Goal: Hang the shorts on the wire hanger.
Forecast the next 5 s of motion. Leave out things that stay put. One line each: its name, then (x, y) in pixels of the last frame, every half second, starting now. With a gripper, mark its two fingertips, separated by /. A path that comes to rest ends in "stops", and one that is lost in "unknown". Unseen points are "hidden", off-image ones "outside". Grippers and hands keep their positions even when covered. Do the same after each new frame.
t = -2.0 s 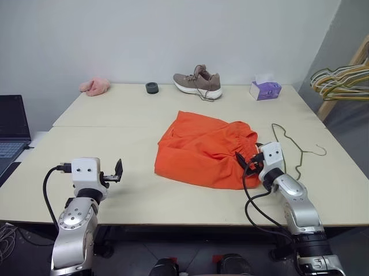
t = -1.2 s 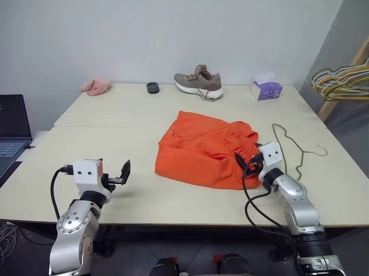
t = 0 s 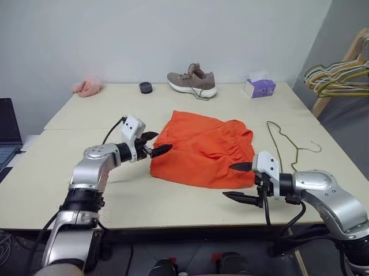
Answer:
orange shorts: (202, 151) (196, 152) (191, 158) (185, 166) (186, 162) (186, 164) (186, 164) (182, 151) (160, 90) (156, 92) (169, 161)
green wire hanger: (288, 148) (276, 143) (272, 141) (275, 143) (277, 144) (277, 144) (277, 144) (279, 145) (272, 141) (266, 140) (274, 145)
left gripper: (159, 134)/(172, 145) (164, 155)/(176, 168) (160, 177)/(163, 179) (150, 185)/(154, 188) (148, 167)/(153, 174) (147, 169)/(158, 184) (143, 181)/(151, 194) (137, 142)/(140, 146) (100, 49)/(102, 53) (92, 79)/(94, 82) (113, 195)/(116, 198)
right gripper: (223, 193)/(229, 167) (225, 191)/(231, 163) (232, 181)/(236, 154) (233, 192)/(228, 170) (227, 182)/(228, 178) (228, 183)/(229, 179) (228, 183)/(229, 179) (215, 166)/(217, 163) (206, 88)/(207, 85) (207, 98)/(208, 95) (210, 179)/(211, 175)

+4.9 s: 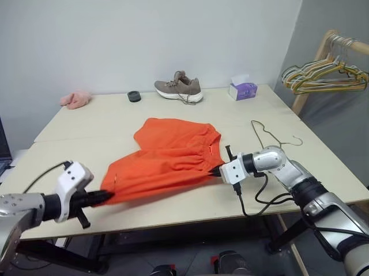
orange shorts: (168, 159) (172, 172) (173, 173) (170, 174) (158, 178) (159, 178) (160, 178) (159, 178) (156, 179) stops
green wire hanger: (273, 144) (280, 145) (284, 147) (280, 145) (268, 142) (267, 143) (263, 141) (245, 118) (214, 127) (192, 132) (188, 135)
left gripper: (112, 193)/(114, 194) (116, 205)/(123, 211) (120, 166)/(134, 185) (147, 152)/(161, 171) (168, 142)/(179, 166) (172, 140)/(183, 164) (168, 139)/(180, 160) (144, 123)/(160, 138) (150, 139)/(161, 155) (155, 154)/(161, 169) (161, 162)/(164, 166)
right gripper: (208, 175)/(209, 171) (218, 196)/(219, 191) (219, 202)/(213, 173) (252, 148)/(267, 137) (262, 145)/(278, 139) (265, 149)/(272, 146) (262, 149)/(265, 147) (258, 116)/(259, 114) (229, 121)/(230, 119) (208, 125)/(208, 122) (206, 130)/(207, 126)

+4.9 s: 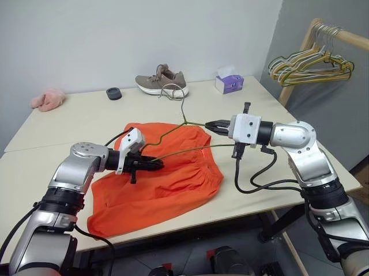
green wire hanger: (188, 134) (191, 141) (193, 149) (195, 154) (200, 153) (222, 151) (255, 148) (247, 151) (237, 142) (232, 145) (222, 143)
left gripper: (161, 161)/(164, 165) (161, 165)/(164, 168) (161, 168)/(164, 172) (161, 169)/(163, 173) (156, 156)/(162, 167) (153, 156)/(161, 171) (149, 163)/(160, 183) (160, 166)/(168, 189) (161, 164)/(170, 188) (162, 164)/(172, 188) (163, 161)/(172, 185)
right gripper: (205, 126)/(205, 124) (213, 144)/(213, 138) (221, 162)/(220, 151) (226, 171)/(226, 163) (231, 172)/(231, 168) (245, 178)/(247, 176) (267, 187)/(269, 185) (260, 189)/(262, 187) (253, 180)/(255, 178) (251, 181)/(253, 178) (236, 178)/(238, 176)

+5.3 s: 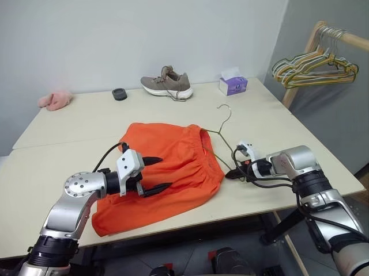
orange shorts: (158, 178) (158, 171) (154, 174) (150, 179) (148, 182) (147, 182) (145, 182) (146, 181) (153, 181) (164, 183) (166, 182)
green wire hanger: (215, 141) (203, 132) (189, 139) (184, 143) (185, 142) (183, 136) (180, 133) (179, 133) (173, 137) (167, 154) (173, 157)
left gripper: (163, 159)/(172, 183) (152, 138)/(164, 160) (142, 113)/(153, 137) (159, 133)/(162, 152) (160, 149)/(161, 151) (155, 149)/(157, 151) (153, 149)/(155, 150) (152, 150)/(154, 152) (146, 158)/(148, 160) (136, 170)/(138, 172) (144, 170)/(145, 172)
right gripper: (225, 177)/(227, 174) (219, 164)/(220, 161) (215, 161)/(217, 159) (213, 161)/(215, 158) (221, 161)/(224, 152) (234, 168)/(240, 153) (209, 178)/(217, 167) (199, 180)/(203, 176) (214, 167)/(216, 165) (223, 163)/(225, 161) (218, 164)/(220, 161)

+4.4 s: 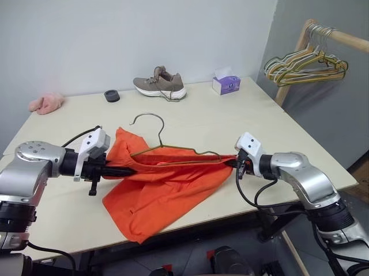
orange shorts: (163, 183) (165, 182) (168, 180) (170, 181) (170, 184) (171, 185) (178, 187) (214, 182) (257, 167) (329, 137) (342, 141)
green wire hanger: (165, 154) (171, 156) (177, 159) (183, 162) (185, 164) (188, 163) (195, 158) (240, 148) (302, 146) hidden hidden
left gripper: (135, 170)/(137, 172) (142, 170)/(144, 172) (150, 171)/(151, 172) (156, 171)/(157, 173) (158, 174)/(159, 175) (158, 169)/(160, 173) (149, 146)/(156, 163) (155, 142)/(164, 160) (201, 136)/(209, 160) (228, 135)/(235, 164) (236, 137)/(244, 169)
right gripper: (224, 163)/(225, 161) (219, 164)/(221, 161) (215, 164)/(217, 161) (213, 170)/(216, 161) (219, 177)/(221, 162) (209, 174)/(209, 168) (216, 171)/(218, 168) (253, 169)/(255, 167) (302, 174)/(304, 171) (347, 140)/(348, 137) outside

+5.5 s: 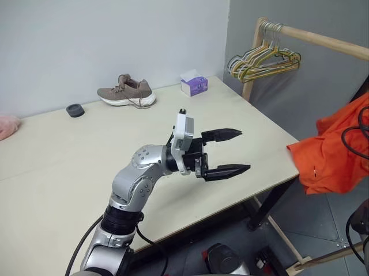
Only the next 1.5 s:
left gripper: (242, 133)/(251, 166) (247, 129)/(257, 164) (240, 125)/(252, 157) (197, 113)/(215, 133)

